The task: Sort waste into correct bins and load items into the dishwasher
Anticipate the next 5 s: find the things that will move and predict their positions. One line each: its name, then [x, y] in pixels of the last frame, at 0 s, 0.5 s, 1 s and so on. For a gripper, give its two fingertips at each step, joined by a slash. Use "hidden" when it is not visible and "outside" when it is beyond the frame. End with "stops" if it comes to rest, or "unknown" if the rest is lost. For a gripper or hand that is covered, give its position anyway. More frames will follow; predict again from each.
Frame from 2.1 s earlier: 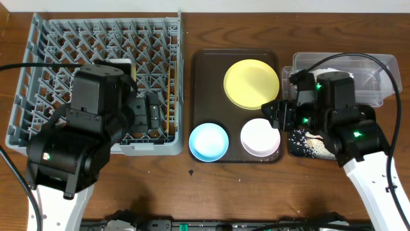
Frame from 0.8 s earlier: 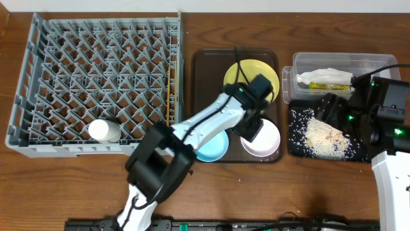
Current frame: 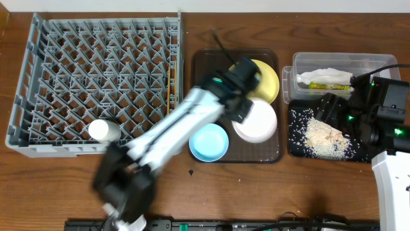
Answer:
pink bowl: [254, 120] [153, 80] [116, 71] [124, 74] [133, 79] [142, 84] [149, 88] stops
light blue bowl: [209, 142] [209, 142] [209, 142] [209, 142] [209, 142] [209, 142] [209, 142] [210, 141] [211, 141] [217, 142] [226, 142]
robot's left gripper: [239, 110]/[240, 111] [130, 68]/[131, 68] [109, 64]/[110, 64] [124, 66]/[125, 67] [128, 69]/[134, 73] [153, 75]/[167, 84] [190, 98]/[199, 101] [228, 137]/[229, 137] [244, 141]/[246, 142] [225, 141]/[226, 142] [240, 140]/[249, 144]

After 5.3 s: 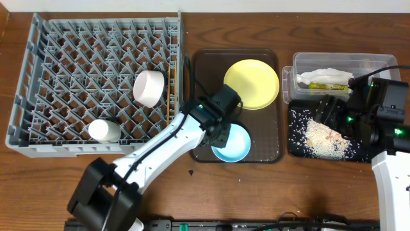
light blue bowl: [231, 142] [231, 142] hidden [107, 73] [91, 78] [83, 79] [82, 78] [89, 78] [103, 81] [113, 87] [114, 89]
robot's left gripper: [211, 135]/[223, 138] [217, 143]/[218, 144] [175, 109]/[176, 109] [87, 70]/[88, 70] [70, 77]/[71, 77] [73, 72]/[74, 73] [71, 71]/[72, 71] [80, 74]/[81, 74] [100, 67]/[108, 73] [124, 57]/[140, 64] [205, 78]/[226, 86]

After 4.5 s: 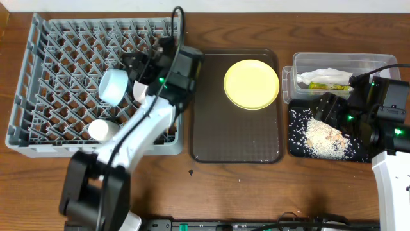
yellow plate: [251, 84] [251, 84] [251, 84] [251, 84] [249, 87] [242, 95] [237, 99] [219, 103] [124, 75] hidden hidden
robot's left gripper: [124, 57]/[140, 64] [205, 78]/[226, 86] [215, 90]/[237, 94] [198, 97]/[221, 100] [195, 103]/[218, 106] [193, 102]/[218, 105] [195, 99]/[217, 98] [214, 102]/[216, 102] [112, 85]/[116, 84] [71, 70]/[75, 71] [72, 74]/[76, 75]
robot's right gripper: [311, 103]/[330, 113] [310, 105]/[330, 115] [289, 112]/[304, 116] [261, 110]/[272, 115] [258, 109]/[262, 111] [263, 114]/[263, 114] [271, 95]/[271, 95] [254, 99]/[267, 98] [256, 102]/[272, 100] stops

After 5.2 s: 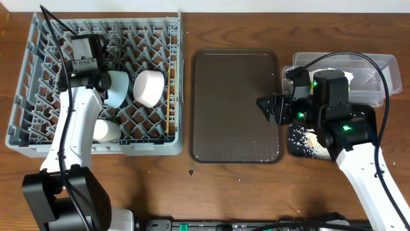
robot's left gripper: [73, 78]/[77, 79] [73, 77]/[84, 79] [78, 71]/[97, 75] [96, 74]/[114, 78] [98, 83]/[132, 84] [94, 90]/[132, 91] [95, 89]/[135, 90] stops
robot's right gripper: [258, 101]/[275, 99] [258, 101]/[275, 99] [258, 101]/[275, 99] [258, 104]/[275, 103] [260, 97]/[281, 94] [259, 98]/[289, 86] [260, 103]/[291, 83] [275, 129]/[308, 107] [280, 140]/[316, 123] [277, 143]/[310, 127] [277, 144]/[310, 127]

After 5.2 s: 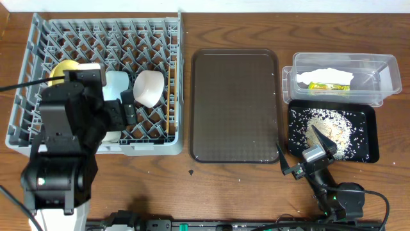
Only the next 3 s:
robot's left gripper: [89, 93]/[129, 92] [82, 99]/[122, 95] [93, 130]/[130, 125] [103, 131]/[137, 127] stops

